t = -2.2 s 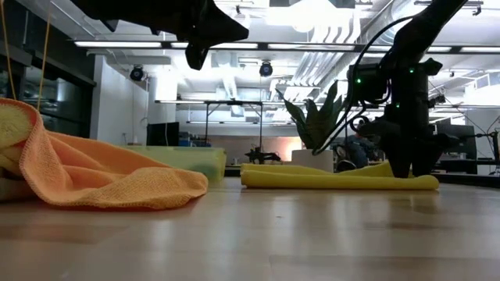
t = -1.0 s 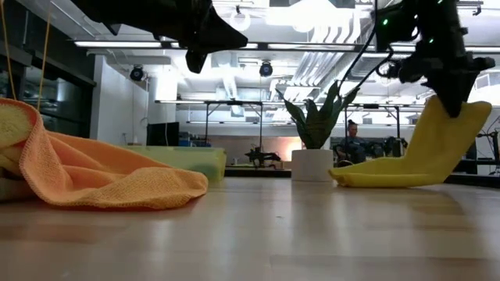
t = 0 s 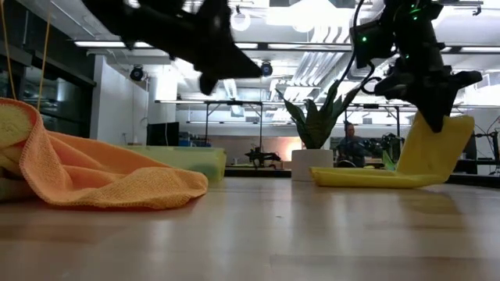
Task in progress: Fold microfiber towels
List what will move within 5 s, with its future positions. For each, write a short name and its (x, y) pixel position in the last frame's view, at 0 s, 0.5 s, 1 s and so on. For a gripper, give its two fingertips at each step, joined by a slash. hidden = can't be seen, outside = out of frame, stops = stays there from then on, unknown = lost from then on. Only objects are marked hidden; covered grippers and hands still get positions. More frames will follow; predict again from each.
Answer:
yellow microfiber towel: (404, 159) (405, 159) (404, 159) (402, 160) (395, 161) (383, 160) (364, 159) (354, 160) (354, 160) (350, 161) (344, 164)
robot's left gripper: (264, 74)/(264, 74) (333, 141)/(333, 141) (336, 181)/(336, 181) (359, 194)/(359, 194) (364, 192)/(364, 192) (340, 172)/(340, 172) (291, 171)/(291, 171) (281, 148)/(281, 148) (263, 171)/(263, 171) (266, 194)/(266, 194) (279, 185)/(279, 185)
robot's right gripper: (443, 132)/(443, 132) (444, 130)/(444, 130) (437, 132)/(437, 132) (437, 129)/(437, 129) (401, 125)/(401, 125) (402, 127)/(402, 127) (379, 122)/(379, 122) (382, 124)/(382, 124) (382, 124)/(382, 124) (383, 124)/(383, 124) (359, 115)/(359, 115)

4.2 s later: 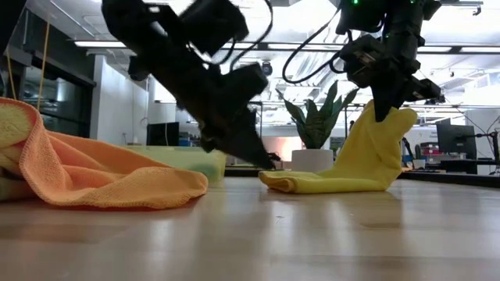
yellow microfiber towel: (354, 160) (348, 162) (341, 165) (336, 167) (334, 170) (334, 173) (334, 173) (334, 173) (327, 172) (305, 156) (267, 99)
robot's left gripper: (271, 169)/(271, 169) (277, 186)/(277, 186) (280, 185)/(280, 185) (281, 185)/(281, 185) (280, 184)/(280, 184) (259, 170)/(259, 170) (244, 113)/(244, 113) (228, 57)/(228, 57) (227, 62)/(227, 62) (223, 27)/(223, 27) (219, 34)/(221, 20)
robot's right gripper: (382, 124)/(382, 124) (385, 122)/(385, 122) (345, 126)/(345, 126) (314, 155)/(314, 155) (304, 134)/(319, 147) (352, 119)/(367, 133) (392, 146)/(410, 160) (364, 166)/(386, 184) (352, 176)/(372, 193) (320, 133)/(321, 133) (289, 65)/(289, 66)

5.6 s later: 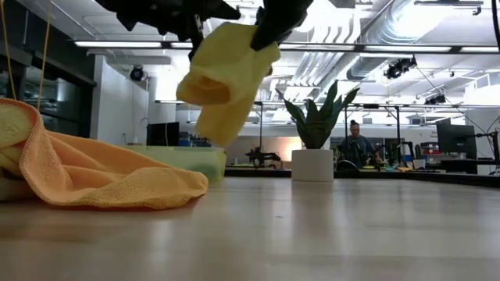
yellow microfiber towel: (226, 80) (223, 72) (222, 73) (200, 79) (192, 117) (195, 139) (200, 150) (199, 156) stops
robot's left gripper: (242, 50)/(238, 16) (242, 46)/(233, 9) (234, 42)/(233, 41) (207, 55)/(207, 54) (187, 97)/(187, 97) (203, 120)/(203, 120) (209, 133)/(209, 133) (195, 148)/(195, 148) (195, 151)/(196, 149) (199, 143)/(207, 137) (200, 116)/(205, 113)
robot's right gripper: (254, 53)/(254, 53) (247, 46)/(247, 46) (247, 46)/(247, 46) (281, 48)/(280, 53) (293, 46)/(296, 52) (294, 47)/(296, 53) (294, 47)/(296, 53) (293, 46)/(296, 53) (285, 42)/(289, 49) stops

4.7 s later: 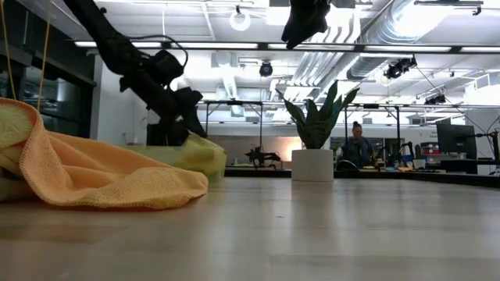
robot's left gripper: (196, 141)/(205, 136) (201, 122)/(202, 121) (195, 162)/(195, 162) (201, 143)/(201, 143) (197, 73)/(197, 73) (165, 21)/(165, 21) (102, 8)/outside outside outside outside (9, 71)/outside
robot's right gripper: (284, 41)/(288, 48) (284, 41)/(288, 48) (283, 41)/(288, 49) (283, 41)/(288, 49) (293, 46)/(296, 52) (309, 47)/(311, 59) (311, 45)/(314, 60) (311, 46)/(314, 61) (312, 50)/(316, 63) stops

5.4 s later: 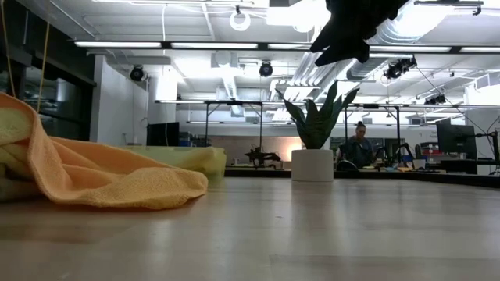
orange microfiber towel: (98, 166) (98, 166) (98, 166) (98, 166) (89, 158) (97, 151) (124, 151) (143, 151) (146, 151) stops
robot's left gripper: outside outside outside outside outside (79, 53)/(79, 53) (173, 81)/(173, 81) (184, 89)/(184, 89) (188, 86)/(188, 86) (193, 84)/(193, 84) (194, 84)/(194, 84)
robot's right gripper: (311, 52)/(316, 65) (311, 52)/(316, 65) (312, 53)/(316, 65) (312, 53)/(317, 66) (312, 53)/(317, 65) (304, 47)/(306, 63) (287, 50)/(284, 67) (274, 107)/(276, 119) (254, 154)/(261, 159) (252, 167)/(252, 163) (250, 176)/(246, 170)

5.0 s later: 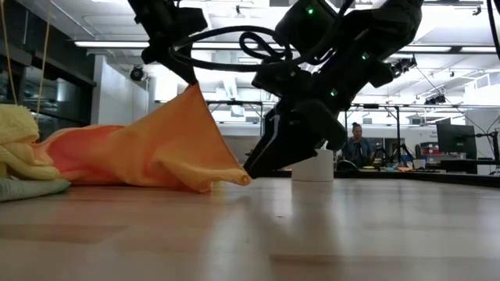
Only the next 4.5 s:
orange microfiber towel: (150, 150) (151, 150) (152, 151) (162, 145) (229, 126) (261, 103) (283, 90) (303, 95) (311, 113) (319, 114)
robot's left gripper: (194, 84)/(194, 84) (194, 84)/(194, 84) (194, 84)/(194, 84) (192, 76)/(192, 76) (207, 37)/(207, 37) (228, 1)/(228, 1) outside outside (250, 15)/(250, 15) (205, 49)/(205, 49)
robot's right gripper: (250, 176)/(246, 170) (249, 189)/(246, 182) (253, 191)/(252, 189) (275, 156)/(275, 156) (311, 40)/(311, 40) (348, 16)/(348, 16) (359, 1)/(359, 1) outside (386, 30)/(386, 30) (449, 24)/(449, 24)

